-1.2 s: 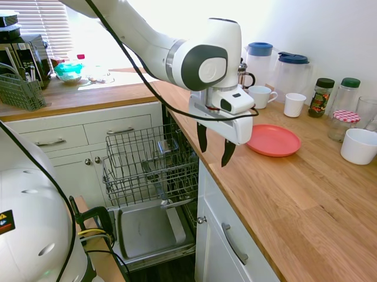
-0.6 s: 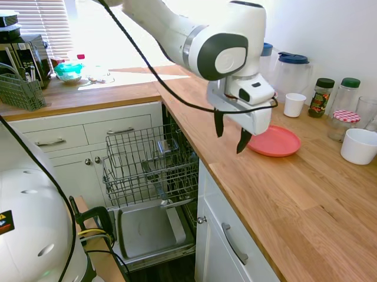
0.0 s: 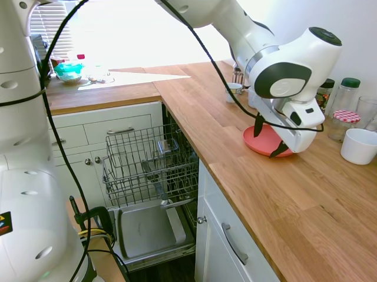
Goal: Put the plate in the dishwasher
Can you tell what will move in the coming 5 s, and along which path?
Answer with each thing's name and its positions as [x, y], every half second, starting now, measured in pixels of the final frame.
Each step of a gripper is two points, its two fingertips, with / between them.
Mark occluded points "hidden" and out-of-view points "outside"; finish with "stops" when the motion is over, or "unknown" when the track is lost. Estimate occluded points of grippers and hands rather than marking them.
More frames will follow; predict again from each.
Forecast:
red plate: [272, 140] [272, 140] [272, 140] [268, 138] [259, 133] [250, 127] [220, 124] [178, 121] [145, 129] [136, 135] [142, 136]
gripper: [274, 158]/[260, 138] [283, 159]/[270, 138] [287, 162]/[276, 144] [281, 157]/[274, 147] [279, 156]/[279, 154] [274, 144]/[274, 144] [242, 114]/[242, 114] [192, 102]/[192, 102] [160, 113]/[160, 113] [141, 115]/[141, 115] [147, 114]/[147, 114]

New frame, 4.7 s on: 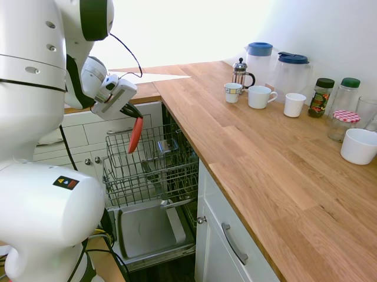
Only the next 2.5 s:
red plate: [135, 135] [145, 136] [150, 140] [146, 150] [144, 153] [143, 153]
gripper: [142, 116]/[142, 116] [147, 114]/[147, 114] [153, 121]/[153, 121] [144, 131]/[144, 131] [140, 136]/[140, 136] [138, 129]/[136, 131]

